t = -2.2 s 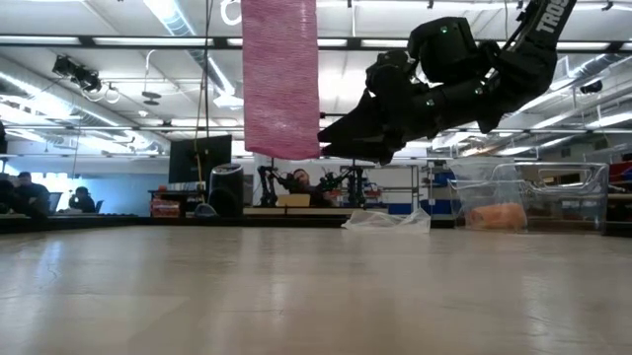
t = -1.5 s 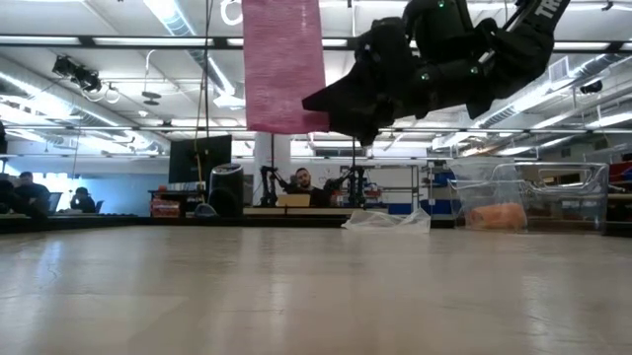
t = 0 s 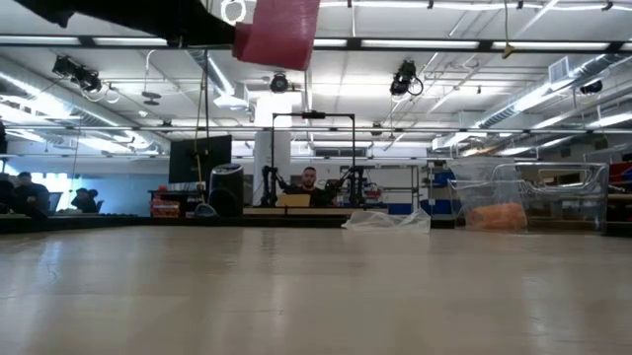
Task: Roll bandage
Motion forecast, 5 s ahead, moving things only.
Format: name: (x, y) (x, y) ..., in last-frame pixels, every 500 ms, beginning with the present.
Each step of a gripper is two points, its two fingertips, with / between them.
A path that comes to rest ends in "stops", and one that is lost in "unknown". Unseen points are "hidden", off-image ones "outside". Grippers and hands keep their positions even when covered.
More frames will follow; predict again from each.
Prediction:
pink bandage: (276, 34) (295, 51) (312, 57) (328, 19) (335, 12) (331, 47) (320, 33) (312, 20) hidden (311, 0) (323, 21)
robot's left gripper: (249, 37)/(249, 37) (270, 66)/(270, 66) (281, 68)/(281, 68) (297, 19)/(297, 18) outside outside outside outside outside outside (297, 34)/(298, 34)
robot's right gripper: outside outside outside outside outside (323, 6)/(333, 17) (358, 5)/(355, 30) (326, 3)/(324, 33) outside outside outside

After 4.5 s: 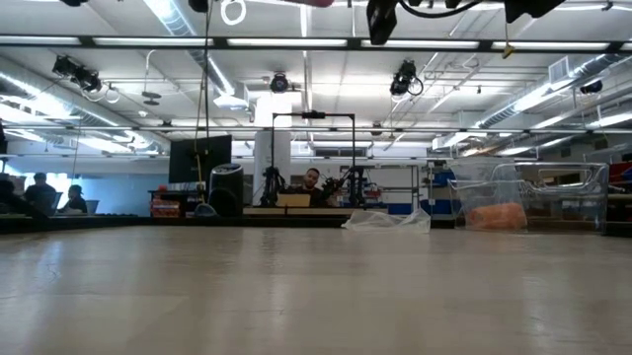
pink bandage: (311, 0) (323, 21) (334, 9) (349, 0) (354, 0) hidden hidden hidden hidden hidden hidden
robot's left gripper: outside (297, 34)/(298, 34) outside outside outside outside outside outside outside outside outside

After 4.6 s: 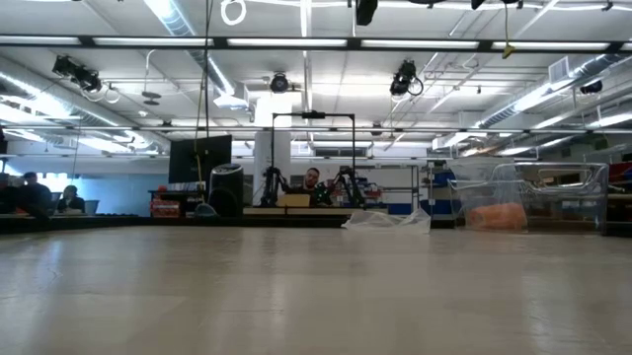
pink bandage: hidden hidden hidden (305, 35) (299, 63) (283, 110) (280, 87) (283, 38) (283, 1) (290, 17) (297, 32)
robot's left gripper: outside outside outside (290, 6)/(290, 5) (278, 53)/(278, 52) (261, 93)/(262, 91) (260, 72)/(261, 69) (254, 2)/outside outside outside (270, 17)/(270, 14)
robot's right gripper: outside outside outside outside/(307, 7) (296, 41)/(300, 62) (308, 64)/(312, 81) (325, 72)/(330, 75) (320, 67)/(327, 49) (290, 29)/(294, 4) (288, 7)/(288, 5) outside

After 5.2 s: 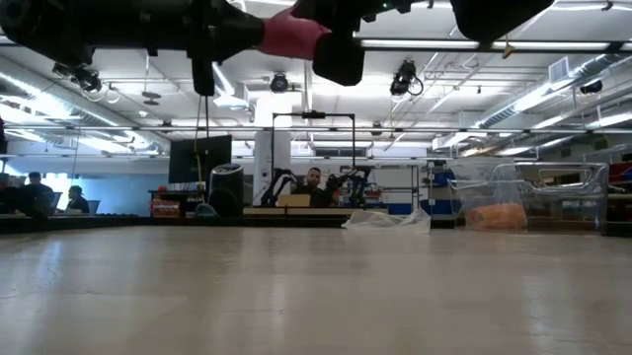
pink bandage: (299, 38) (295, 64) (290, 93) (284, 124) (280, 146) (287, 155) (301, 165) (317, 188) (333, 211) (343, 221) (345, 222)
robot's left gripper: (274, 36)/(274, 33) (276, 55)/(276, 52) (270, 94)/(270, 93) (259, 121)/(258, 122) (252, 135)/(251, 137) (261, 147)/(260, 149) (271, 141)/(270, 143) (257, 149)/(255, 155) (306, 170)/(307, 172) (328, 207)/(329, 208) (326, 211)/(326, 211)
robot's right gripper: (295, 8)/(295, 7) (289, 46)/(290, 36) (289, 95)/(290, 82) (285, 128)/(288, 117) (285, 153)/(291, 139) (285, 166)/(292, 145) (288, 159)/(290, 154) (333, 220)/(331, 213) (337, 231)/(333, 223) (342, 233)/(337, 221) (353, 221)/(341, 203)

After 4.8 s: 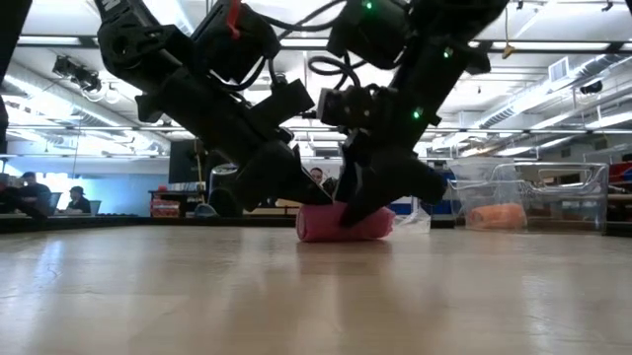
clear plastic box: (528, 195) (528, 195) (528, 195) (528, 195) (528, 195) (528, 195) (528, 195) (527, 195) (523, 191) (515, 176) (512, 188)
orange bandage roll: (496, 216) (496, 216) (496, 216) (496, 216) (496, 216) (496, 216) (496, 216) (495, 216) (504, 212) (541, 201) (528, 212)
robot's left gripper: (327, 209)/(327, 210) (325, 211)/(326, 212) (326, 209)/(326, 209) (328, 190)/(328, 191) (328, 211)/(328, 211) (327, 212)/(327, 212) (322, 155)/(323, 155) (299, 82)/(299, 78) (287, 88)/(287, 84) (287, 85)/(287, 81) (288, 94)/(287, 90)
robot's right gripper: (342, 225)/(334, 209) (372, 207)/(363, 191) (345, 211)/(345, 210) (358, 235)/(358, 235) (344, 182)/(344, 181) (345, 214)/(345, 213) (344, 148)/(347, 143) (403, 173)/(411, 175) (403, 211)/(423, 218) (402, 208)/(420, 214) (387, 188)/(404, 197)

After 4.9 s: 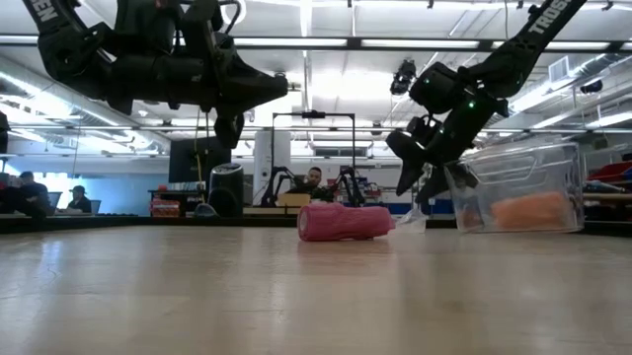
clear plastic wrapper: (383, 220) (379, 220) (374, 220) (374, 220) (374, 220) (374, 220) (372, 220) (353, 220) (328, 220) stops
clear plastic box: (515, 187) (499, 191) (482, 195) (522, 195) (547, 195) (549, 192) stops
orange bandage roll: (530, 212) (518, 214) (506, 217) (511, 217) (513, 217) stops
robot's left gripper: (287, 90)/(287, 86) (286, 100)/(286, 97) (285, 99)/(285, 95) (285, 102)/(284, 99) (285, 105)/(285, 102) (284, 106)/(284, 103) (284, 105)/(284, 102) (284, 104)/(284, 101) (285, 94)/(285, 91) stops
robot's right gripper: (396, 195)/(414, 201) (361, 144)/(375, 151) (393, 153)/(403, 158) (433, 177)/(433, 177) (415, 173)/(419, 173) (390, 206)/(408, 213) (393, 211)/(416, 219) (384, 227)/(403, 235) (372, 212)/(373, 213) (363, 208)/(376, 215) (362, 205)/(381, 217)

